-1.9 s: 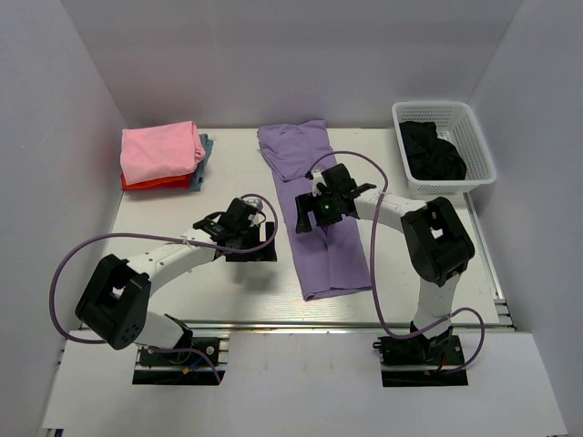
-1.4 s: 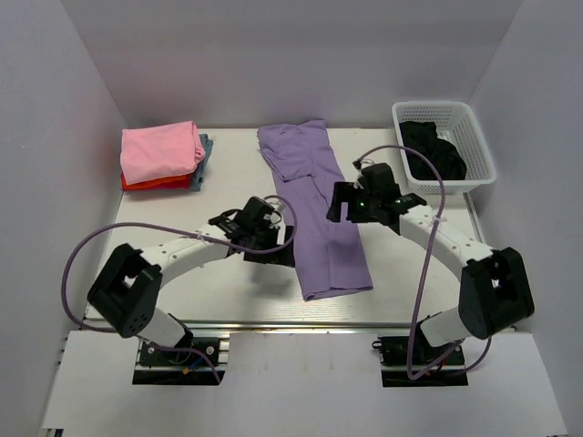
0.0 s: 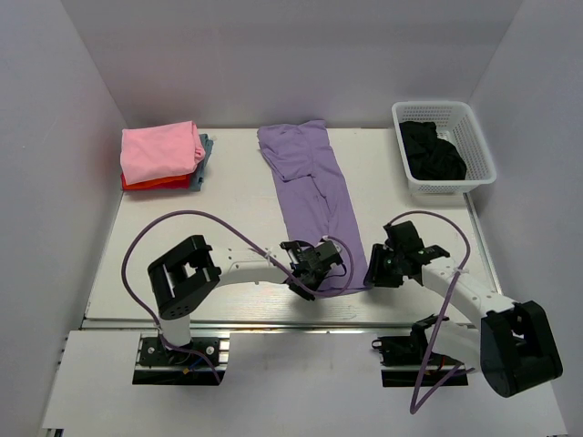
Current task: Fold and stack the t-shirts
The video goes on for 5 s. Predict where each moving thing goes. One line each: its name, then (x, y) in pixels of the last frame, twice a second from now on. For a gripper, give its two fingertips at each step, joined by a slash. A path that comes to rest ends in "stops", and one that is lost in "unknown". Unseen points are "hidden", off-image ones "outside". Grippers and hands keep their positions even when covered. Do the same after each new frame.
purple t-shirt: (316, 208) (311, 212) (311, 216) (310, 201) (309, 193) (308, 190) stops
robot's left gripper: (304, 294)/(307, 296) (286, 305)/(286, 305) (291, 293)/(291, 293) (285, 245)/(285, 245) (277, 215)/(277, 215) (274, 199)/(274, 199) (276, 197)/(276, 197) (253, 181)/(282, 182) (258, 223)/(283, 226) (268, 239)/(284, 240) (279, 241)/(281, 241)
robot's right gripper: (365, 281)/(375, 283) (355, 295)/(355, 295) (349, 281)/(349, 281) (346, 234)/(346, 234) (343, 198)/(343, 198) (342, 190)/(342, 190) (342, 188)/(342, 188) (329, 174)/(352, 177) (335, 220)/(357, 223) (337, 237)/(356, 241) (341, 240)/(343, 240)

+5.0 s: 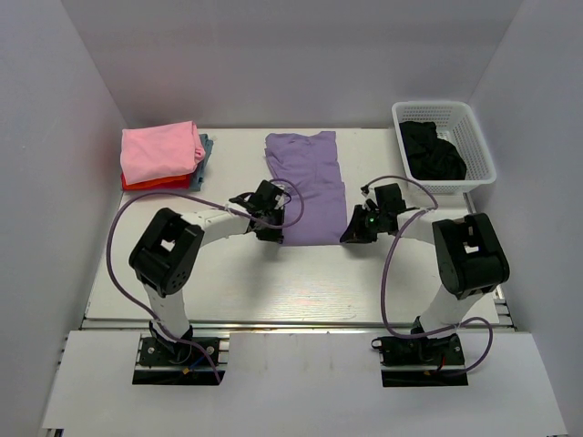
purple t-shirt: (308, 188) (310, 214) (307, 239) (305, 243) (303, 241) (298, 232) (297, 229) (298, 227) (298, 227) (298, 227) (301, 223)
robot's left gripper: (281, 241)/(281, 241) (281, 265)/(281, 265) (281, 263)/(281, 263) (270, 248)/(270, 248) (269, 221)/(269, 221) (261, 206)/(261, 206) (258, 200)/(261, 199) (240, 189)/(270, 184) (247, 225)/(276, 223) (261, 223)/(281, 222) (279, 213)/(280, 213)
robot's right gripper: (342, 240)/(343, 240) (351, 259)/(351, 259) (355, 261)/(355, 261) (345, 242)/(345, 242) (337, 217)/(337, 217) (334, 202)/(334, 202) (330, 195)/(330, 195) (325, 178)/(341, 179) (321, 208)/(335, 208) (322, 221)/(334, 221) (328, 223)/(341, 221)

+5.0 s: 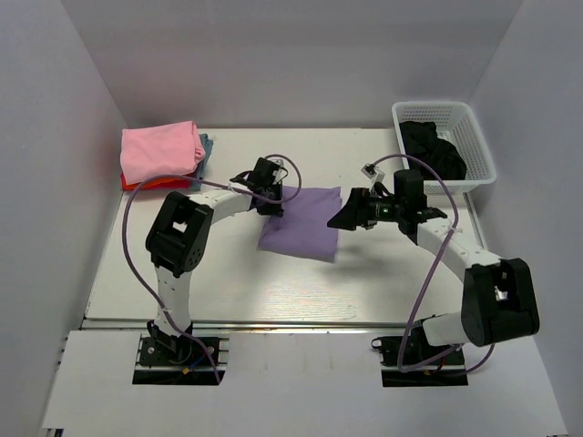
purple t-shirt: (302, 223) (271, 187) (237, 145) (207, 134) (173, 125) (152, 132) (158, 134) (166, 130) (170, 142) (162, 146) (157, 151)
robot's left gripper: (279, 213)/(280, 213) (260, 170)/(262, 171) (230, 119)/(232, 119) (190, 103)/(192, 104) (152, 101)/(154, 101) (132, 110)/(134, 110) (137, 114)/(138, 114) (146, 103)/(148, 104) (154, 120)/(156, 120) (131, 126)/(133, 126) (104, 128)/(136, 129)
robot's right gripper: (328, 223)/(341, 221) (337, 230)/(355, 226) (341, 229)/(360, 226) (342, 228)/(361, 225) (342, 227)/(361, 225) (341, 226)/(360, 225) (340, 226)/(359, 225) stops

